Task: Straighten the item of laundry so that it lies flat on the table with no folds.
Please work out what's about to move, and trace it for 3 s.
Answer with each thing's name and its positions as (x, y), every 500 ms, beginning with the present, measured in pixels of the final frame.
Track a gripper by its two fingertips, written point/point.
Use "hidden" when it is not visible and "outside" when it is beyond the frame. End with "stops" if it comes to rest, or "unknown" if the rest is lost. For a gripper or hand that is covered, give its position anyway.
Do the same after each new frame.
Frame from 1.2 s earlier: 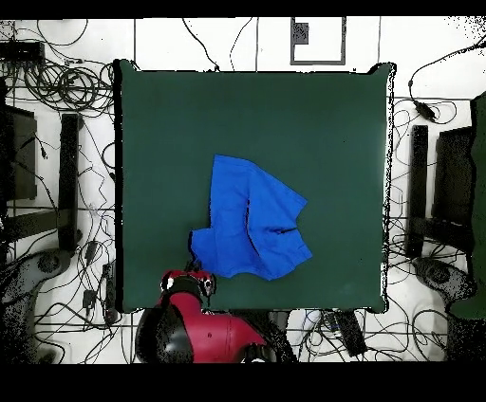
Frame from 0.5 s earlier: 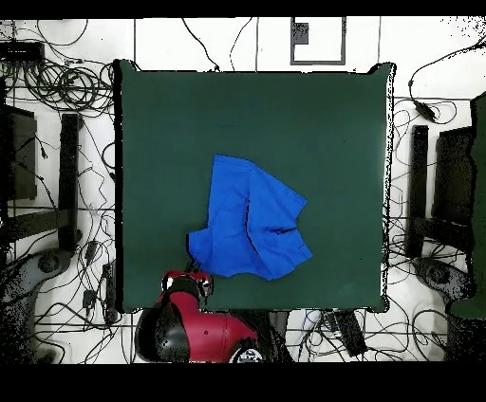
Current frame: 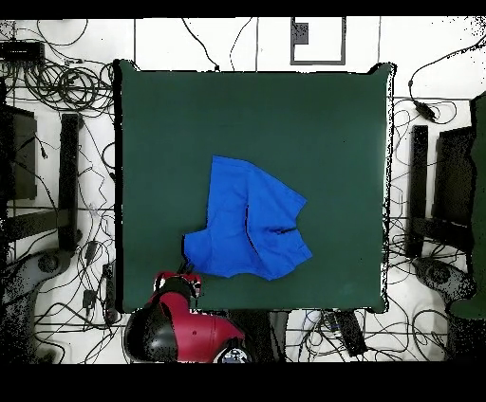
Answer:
blue short-sleeved shirt: (248, 224) (246, 224) (241, 225) (228, 231) (218, 234) stops
gripper: (190, 264)/(190, 264) (185, 262)/(185, 262) (177, 256)/(177, 256) (155, 261)/(155, 261) (140, 256)/(140, 256) (139, 247)/(153, 252) (146, 247)/(159, 252)

